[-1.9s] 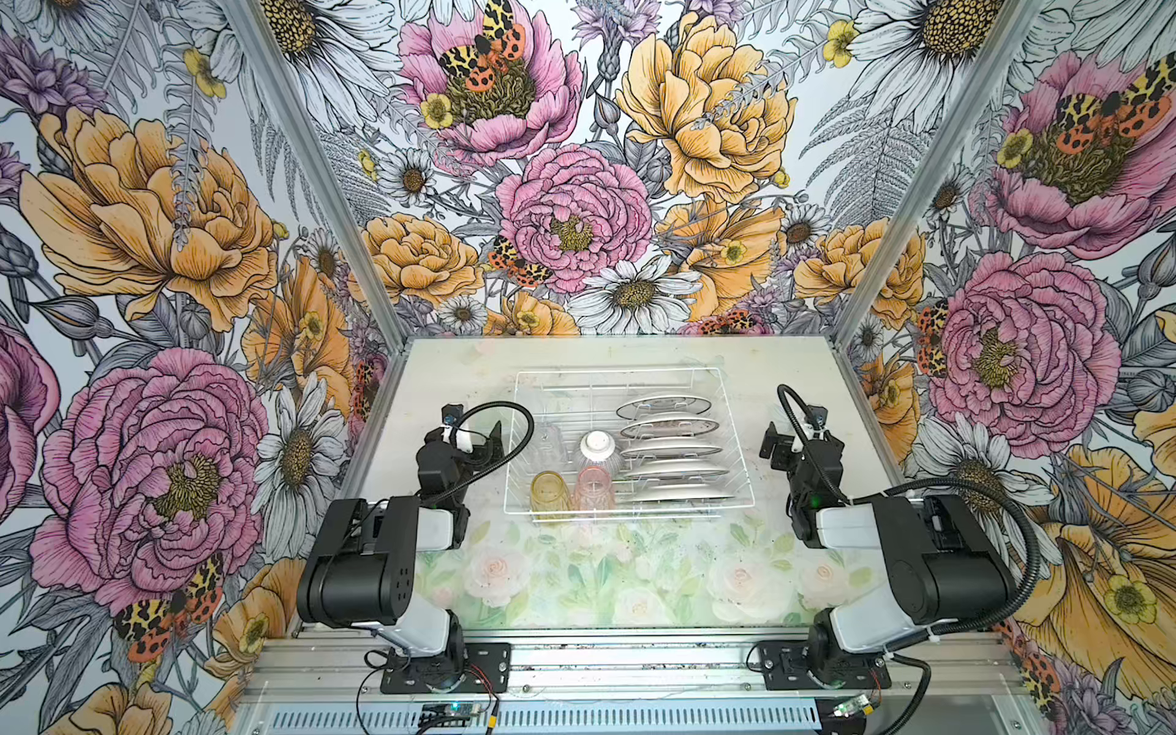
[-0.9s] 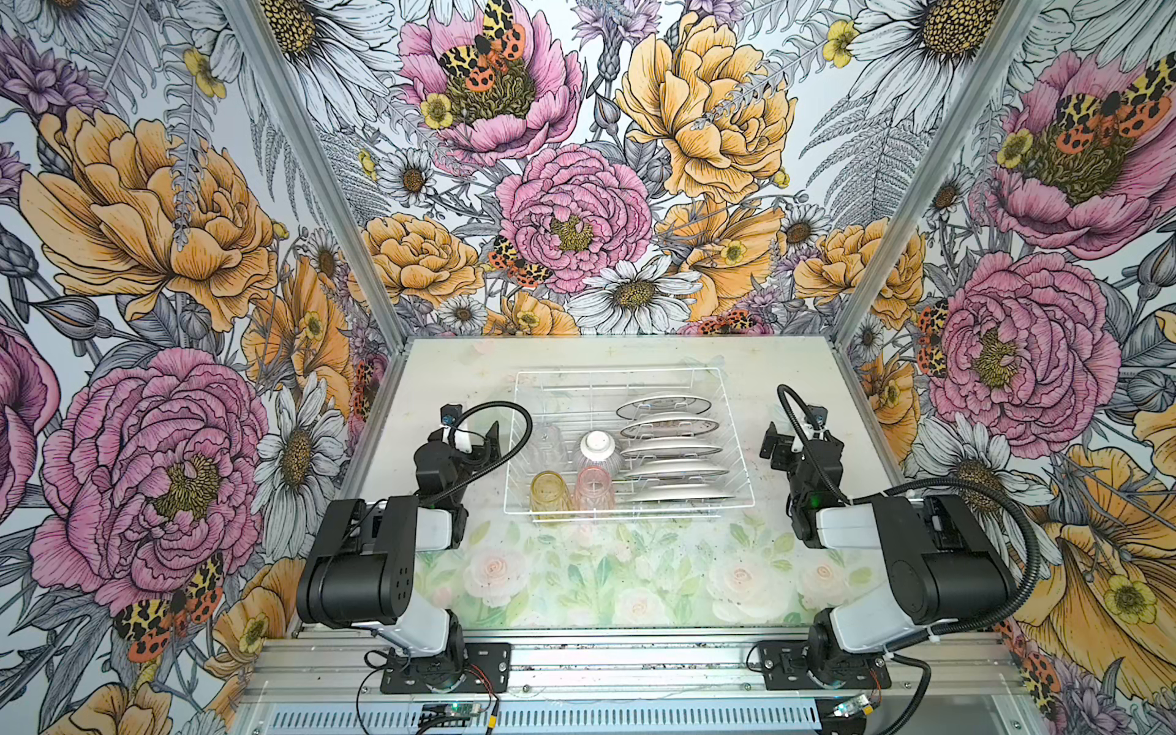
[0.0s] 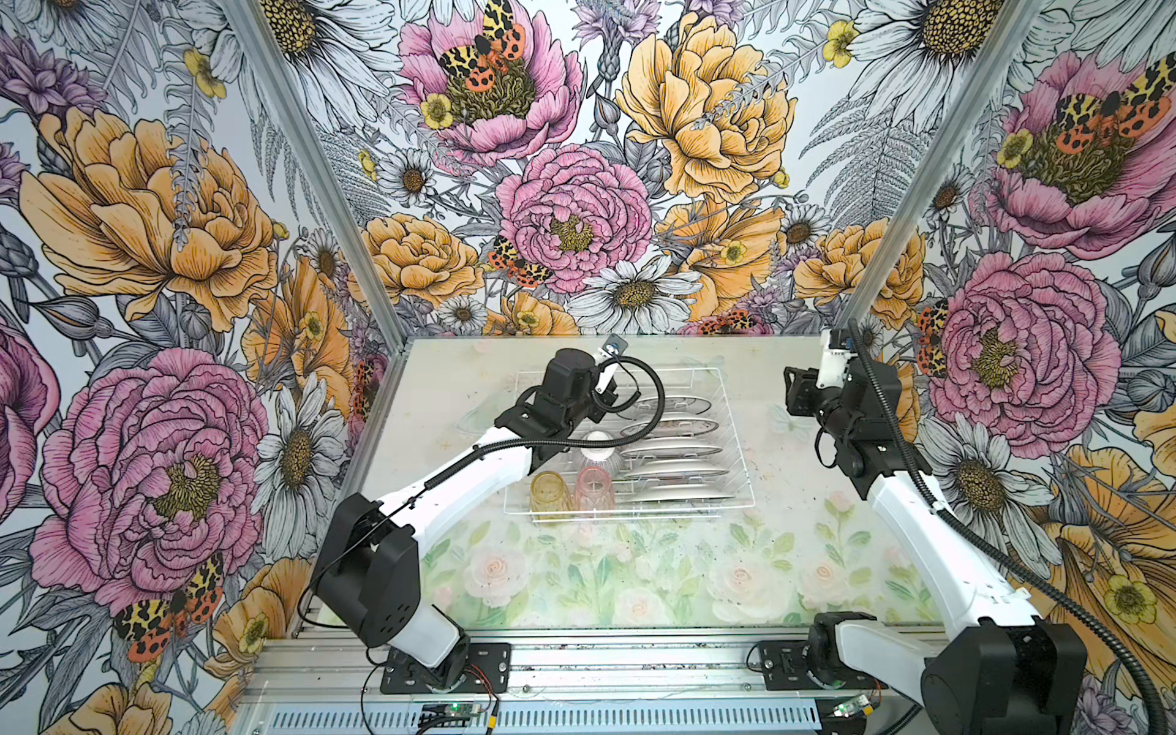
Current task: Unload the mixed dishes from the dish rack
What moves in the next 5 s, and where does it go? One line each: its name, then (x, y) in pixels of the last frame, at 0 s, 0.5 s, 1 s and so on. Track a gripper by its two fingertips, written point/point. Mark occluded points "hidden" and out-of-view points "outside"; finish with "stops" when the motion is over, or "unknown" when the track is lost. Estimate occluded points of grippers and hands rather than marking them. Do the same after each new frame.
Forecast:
white plate with green rim and black characters: (663, 408) (663, 408) (663, 408) (663, 408) (663, 408) (663, 408) (663, 408) (658, 380) (654, 325) (676, 328) (700, 336)
left gripper: (610, 380)/(638, 395) (647, 386)/(661, 402) (656, 395)/(667, 410) (657, 393)/(670, 408) (664, 394)/(672, 408) (665, 396)/(672, 407) (667, 399)/(671, 406) (660, 367)/(663, 375) (632, 327)/(636, 333) (639, 328)/(641, 334) (653, 335)/(655, 340)
right gripper: (786, 369)/(809, 377) (748, 388)/(764, 399) (748, 388)/(764, 399) (748, 388)/(764, 399) (750, 388)/(764, 399) (750, 388)/(764, 399) (750, 388)/(764, 399) (750, 388)/(764, 399) (755, 380)/(766, 393) (748, 375)/(757, 386) (744, 369)/(751, 379)

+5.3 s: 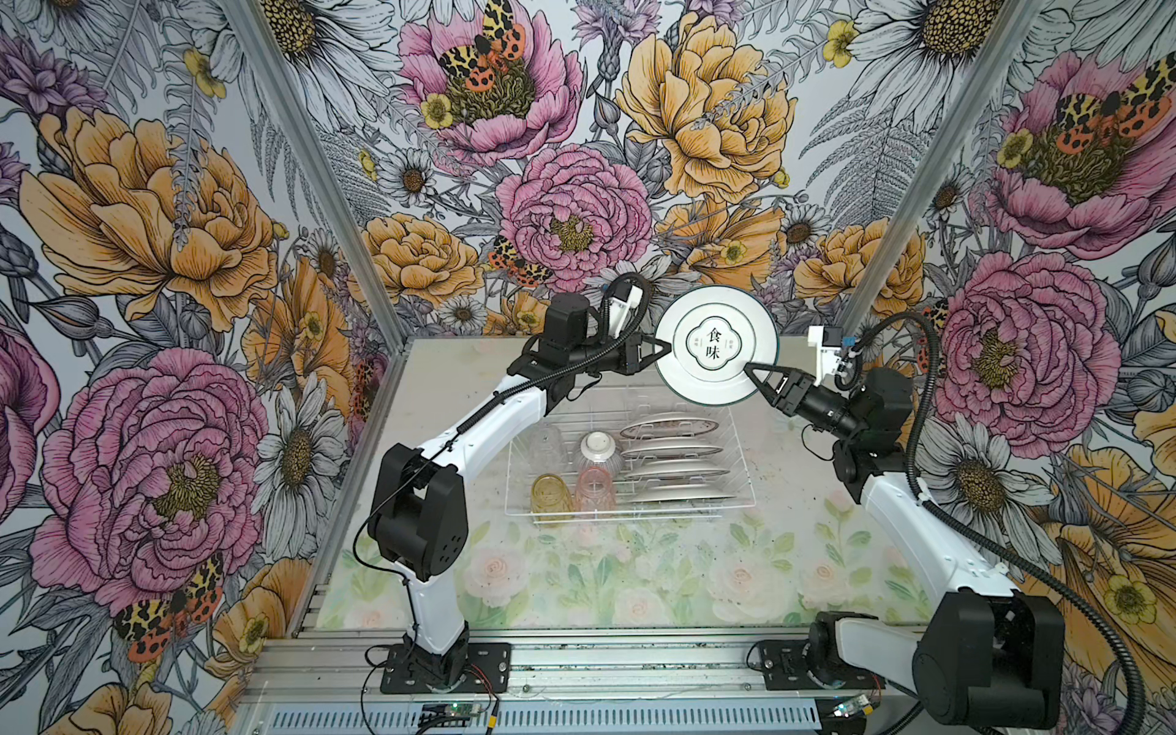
white plate with green rim and black characters: (717, 345) (746, 369) (776, 392) (788, 414) (778, 427) stops
left gripper: (669, 344)/(671, 349) (651, 356)/(658, 365) (634, 368)/(645, 380) (624, 376)/(638, 391) (626, 380)/(641, 395) (637, 387)/(650, 404) (663, 404)/(673, 422) (685, 416)/(693, 434) (686, 416)/(692, 429) (681, 415)/(685, 422) (671, 401)/(675, 409)
right gripper: (744, 366)/(750, 375) (770, 388)/(775, 396) (796, 411)/(801, 417) (806, 432)/(810, 437) (797, 441)/(801, 447) (805, 438)/(812, 447) (822, 431)/(832, 441) (826, 420)/(837, 430) stops

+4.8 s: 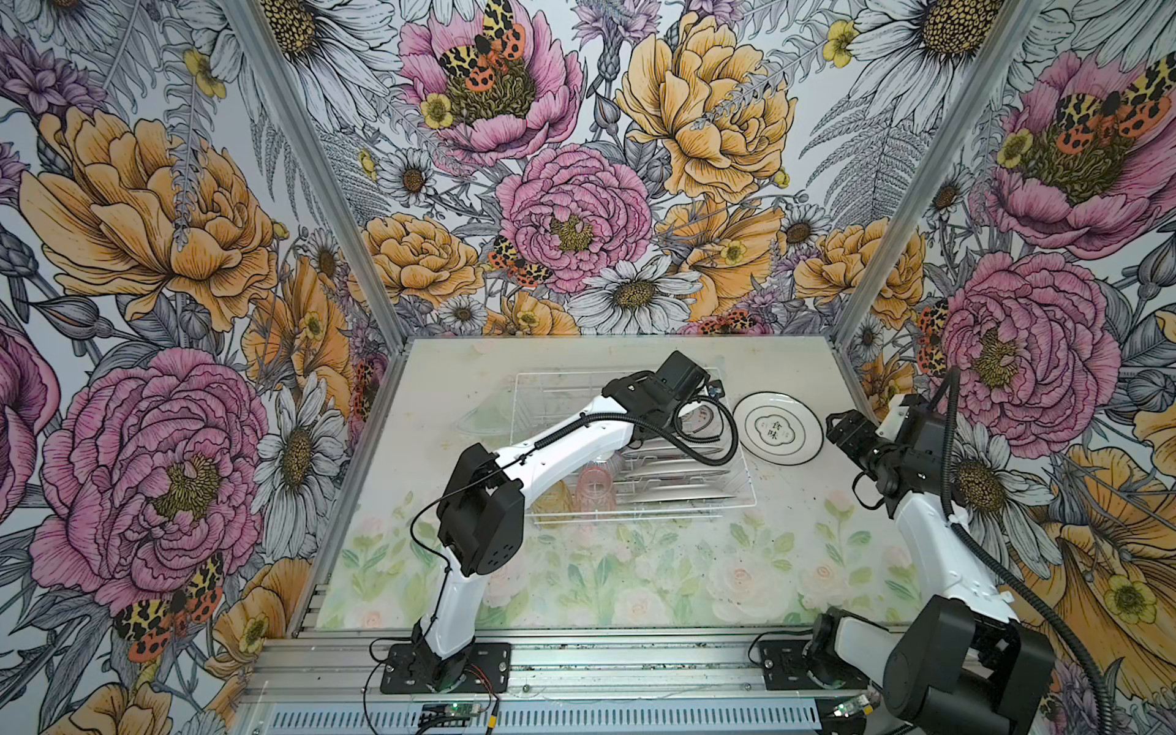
plate with orange sunburst: (665, 423) (663, 395) (661, 349) (672, 345) (699, 354) (726, 361) (752, 366) (778, 371) (798, 382) (793, 421) (789, 429)
left gripper: (678, 412)/(682, 419) (661, 386)/(665, 393) (633, 349)/(636, 355) (628, 343)/(629, 349) (652, 351)/(653, 356) (669, 359)/(672, 365) (661, 370)/(669, 379) (653, 381)/(666, 393) (646, 393)/(662, 408) (640, 413)/(654, 429) (639, 419)/(652, 435)
right gripper: (827, 417)/(838, 428) (827, 406)/(834, 421) (805, 392)/(812, 410) (768, 381)/(775, 395) (758, 377)/(763, 387) (754, 374)/(758, 381) (778, 380)/(782, 386) (802, 385)/(806, 391) (820, 397)/(824, 403) (812, 435)/(816, 441) (808, 441)/(811, 447)

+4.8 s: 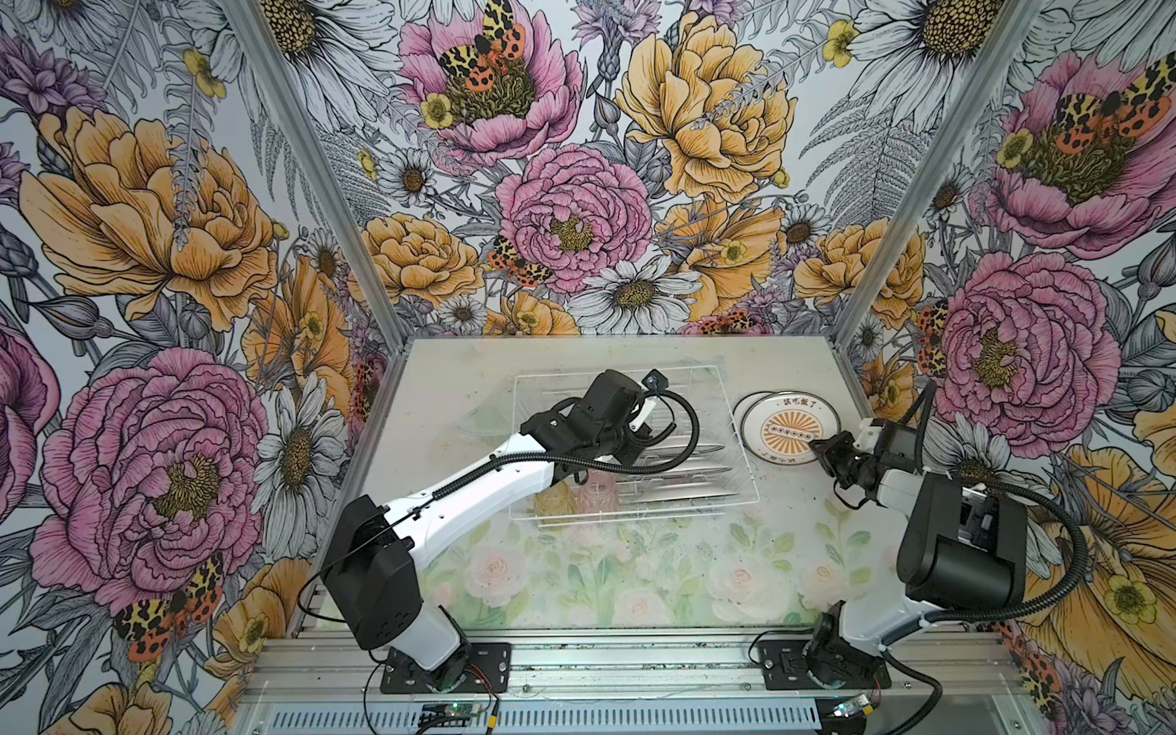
white plate with red characters: (673, 448) (673, 448) (673, 448) (673, 448) (673, 448) (673, 448) (673, 448) (671, 445) (664, 421) (660, 384) (672, 357)
left gripper: (639, 419)/(652, 435) (639, 419)/(652, 435) (642, 423)/(655, 439) (653, 436)/(664, 454) (666, 447)/(676, 465) (677, 444)/(685, 461) (685, 441)/(691, 456) (684, 441)/(688, 449) (668, 417)/(671, 424) (636, 383)/(638, 389) (631, 360)/(633, 365)
right gripper: (809, 441)/(812, 447) (806, 441)/(810, 447) (805, 440)/(810, 446) (805, 438)/(814, 444) (806, 431)/(819, 439) (807, 423)/(819, 433) (807, 419)/(818, 430) (807, 419)/(818, 430) (805, 413)/(815, 425) (775, 401)/(784, 415) (746, 392)/(755, 405)

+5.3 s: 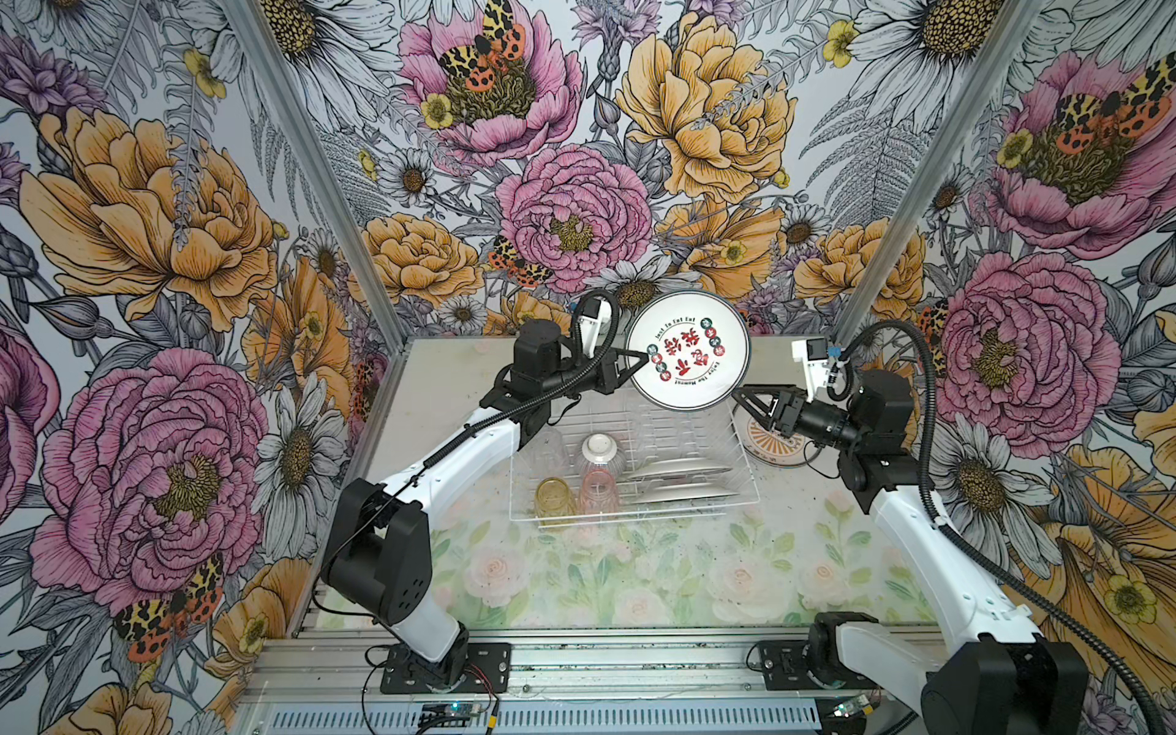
white plate with red characters: (689, 349) (705, 360) (716, 362) (735, 366) (800, 386) (804, 430) (799, 437) (797, 436) (788, 431) (779, 426) (779, 426)
left gripper: (647, 355)/(649, 360) (664, 364)/(666, 369) (675, 367)/(678, 373) (671, 375)/(677, 386) (635, 388)/(649, 404) (632, 411)/(646, 427) (638, 415)/(650, 432) (638, 416)/(651, 433) (643, 421)/(654, 439) (647, 426)/(658, 445) (669, 446)/(679, 465)
right gripper: (733, 390)/(742, 401) (738, 371)/(744, 380) (745, 362)/(747, 368) (763, 368)/(765, 374) (823, 396)/(827, 402) (827, 439)/(831, 445) (821, 447)/(825, 452) (820, 447)/(824, 452) (814, 447)/(821, 453) stops

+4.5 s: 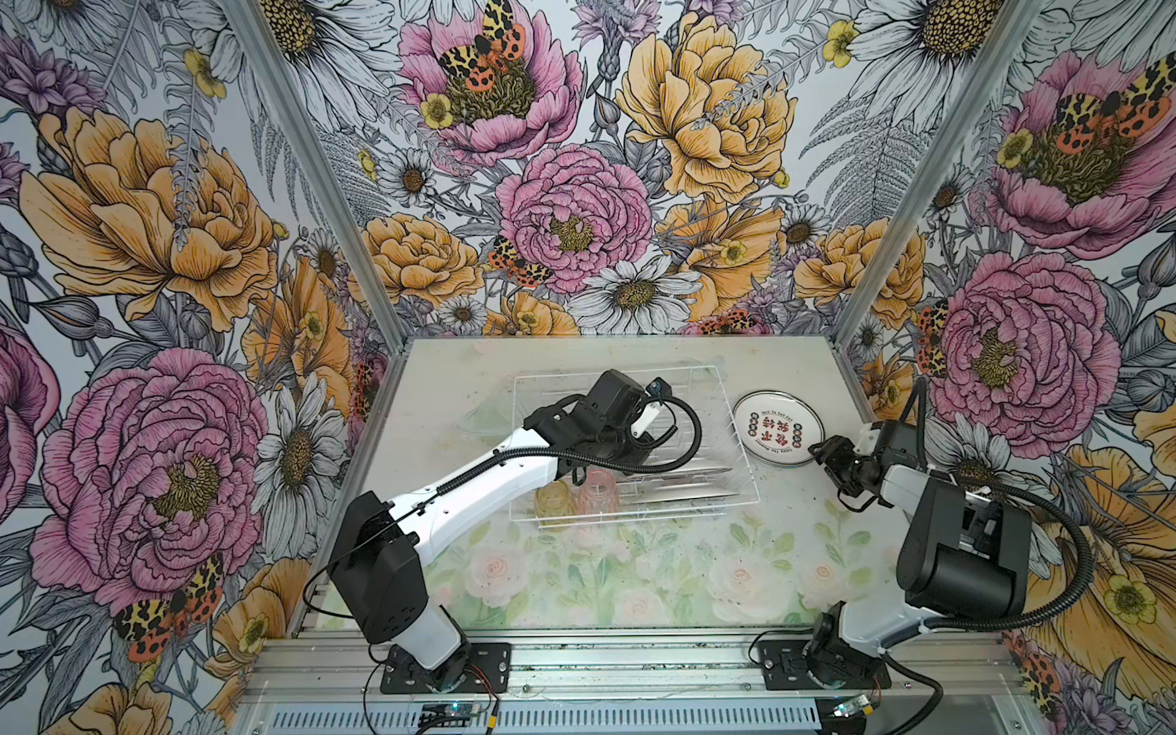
white plate with red characters: (678, 469) (678, 469) (678, 469) (678, 469) (678, 466) (676, 460) (657, 394) (672, 367) (695, 360) (712, 367) (717, 362)
left gripper: (647, 426)/(658, 445) (669, 446)/(679, 465) (685, 460)/(693, 478) (688, 461)/(694, 475) (688, 459)/(692, 468) (686, 452)/(689, 460) (641, 395)/(645, 400) (646, 373)/(648, 378) (663, 368)/(665, 374) (679, 372)/(681, 378) (682, 370)/(684, 377)
right gripper: (809, 447)/(818, 454) (812, 441)/(822, 449) (814, 437)/(825, 446) (814, 435)/(825, 445) (814, 435)/(825, 444) (814, 432)/(825, 441) (802, 418)/(811, 430) (772, 397)/(780, 410) (744, 382)/(750, 393) (728, 376)/(733, 383) (734, 372)/(736, 377)

